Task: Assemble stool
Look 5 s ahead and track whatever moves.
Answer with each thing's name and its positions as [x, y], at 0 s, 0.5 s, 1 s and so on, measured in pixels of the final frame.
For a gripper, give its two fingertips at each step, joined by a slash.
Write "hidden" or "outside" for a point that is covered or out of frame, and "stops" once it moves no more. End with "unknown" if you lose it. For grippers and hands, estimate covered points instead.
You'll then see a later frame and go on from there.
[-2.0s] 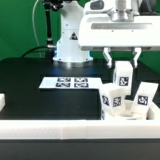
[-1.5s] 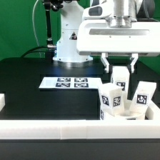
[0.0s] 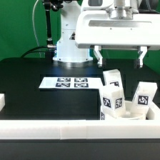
white stool leg: [114, 88] [114, 88] [114, 88] [114, 88] [114, 88] [114, 88] [115, 88] [116, 88] [118, 88] [125, 88] [132, 88]
white stool leg: [113, 102] [113, 102] [113, 102] [113, 102] [113, 102] [113, 102] [113, 102] [113, 102] [113, 102] [112, 100] [110, 99]
white stool leg: [144, 99] [144, 99] [144, 99] [144, 99] [144, 99] [144, 99] [144, 99] [144, 99] [145, 100] [146, 101] [144, 103]
round white stool seat: [123, 114] [123, 114] [123, 114] [123, 114] [123, 114] [123, 114] [124, 114] [124, 115] [125, 115] [127, 115] [127, 115]
gripper: [106, 68]/[135, 69] [105, 71]/[133, 71] [100, 72]/[129, 72] [98, 72]/[127, 72] [95, 72]/[123, 71] [101, 75]/[130, 73] [105, 78]/[122, 78] [106, 78]/[121, 78] [108, 78]/[123, 78] [116, 78]/[125, 79] [125, 78]/[130, 80]

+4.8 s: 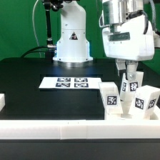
white stool leg: [131, 88] [133, 89] stops
gripper: [123, 78]/[129, 79] [128, 78]/[130, 80] [128, 77]/[132, 80] [128, 73]/[142, 75] [124, 75]/[150, 73] [123, 73]/[152, 71] [125, 75]/[151, 72] [124, 76]/[146, 73] [129, 77]/[137, 75] [130, 78]/[128, 76] [128, 81]/[128, 79]

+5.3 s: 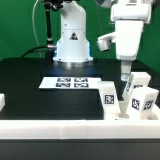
white stool leg: [136, 90] [138, 91] [142, 94] [142, 94] [142, 94] [142, 94] [142, 94] [141, 93] [132, 92] [119, 89] [112, 89]
white stool leg: [109, 98] [109, 98] [109, 98] [109, 98] [109, 98] [109, 98] [109, 98] [107, 97] [99, 96] [89, 98] [85, 99]
white stool leg: [142, 104] [142, 104] [142, 104] [142, 104] [142, 104] [142, 104] [142, 104] [141, 103] [132, 103] [122, 103] [118, 103]
round white stool seat: [126, 114] [126, 114] [126, 114] [126, 114] [126, 114] [126, 114] [126, 114] [124, 114] [115, 114] [106, 114] [102, 115]
gripper: [126, 80]/[126, 80] [126, 80]/[126, 80] [127, 80]/[127, 80] [127, 81]/[130, 79] [149, 82]/[152, 78] [146, 84]/[149, 81] [143, 85]/[147, 81] [144, 84]/[146, 82] [132, 82]/[135, 81] [117, 76]/[121, 75] [107, 77]/[112, 76]

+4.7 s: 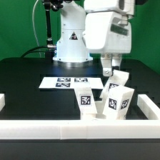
white stool leg: [113, 88] [111, 90] [108, 90] [107, 90] [108, 90] [110, 91] [110, 91] [112, 91] [112, 91] [112, 91] [115, 91]
white stool leg: [85, 99] [84, 99] [84, 99] [84, 99] [85, 99] [85, 99] [86, 98] [86, 98] [86, 98] [86, 98] [90, 97]
round white stool seat: [103, 114] [102, 115] [102, 115] [102, 115] [102, 115] [103, 115] [104, 115] [104, 115] [104, 115] [105, 115] [108, 114]
gripper: [107, 76]/[112, 75] [106, 77]/[111, 76] [99, 78]/[105, 77] [98, 78]/[107, 77] [98, 78]/[112, 77] [102, 79]/[118, 79] [101, 79]/[117, 79] [96, 80]/[124, 79] [97, 80]/[126, 79] [103, 83]/[119, 82] [104, 83]/[119, 83]

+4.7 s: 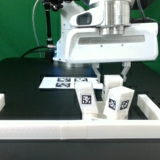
white stool leg: [112, 91] [116, 91] [121, 92] [129, 91] [130, 91] [130, 91] [129, 91] stops
white stool leg: [86, 98] [93, 96] [100, 94] [108, 91] [110, 90] [110, 90] [108, 91] stops
white stool leg: [118, 104] [121, 104] [123, 104] [122, 102] [120, 101] [120, 101] [121, 101] stops
round white stool seat: [105, 114] [111, 114] [117, 114] [122, 112] [123, 112] [123, 112] [122, 112] stops
gripper: [104, 83]/[119, 82] [106, 83]/[121, 83] [116, 83]/[128, 83] [131, 82]/[139, 83] [132, 82]/[141, 82] [130, 73]/[145, 72] [120, 75]/[147, 72] [120, 72]/[150, 68] [117, 73]/[146, 69] [117, 74]/[139, 70] [127, 76]/[135, 72]

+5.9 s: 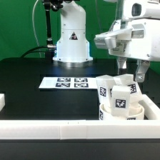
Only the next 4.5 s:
white stool leg: [128, 91] [128, 91] [129, 91] [130, 91] [131, 91] [133, 91] [134, 92] [136, 92] [138, 92] [141, 93]
white stool leg: [107, 91] [107, 91] [107, 91] [114, 89] [123, 88] [128, 88] stops
white stool leg: [121, 102] [121, 102] [120, 102] [109, 98] [106, 95] [107, 93] [107, 93] [107, 93] [108, 93] [109, 93]
round white stool seat: [122, 112] [122, 112] [122, 112] [120, 111] [121, 110] [123, 110] [124, 110] stops
gripper: [137, 81]/[125, 76] [136, 80]/[127, 77] [134, 80]/[128, 78] [131, 80]/[134, 78] [129, 80]/[138, 79] [126, 80]/[140, 79] [127, 79]/[143, 80] [129, 80]/[144, 81] [134, 79]/[145, 81] [137, 79]/[145, 82]

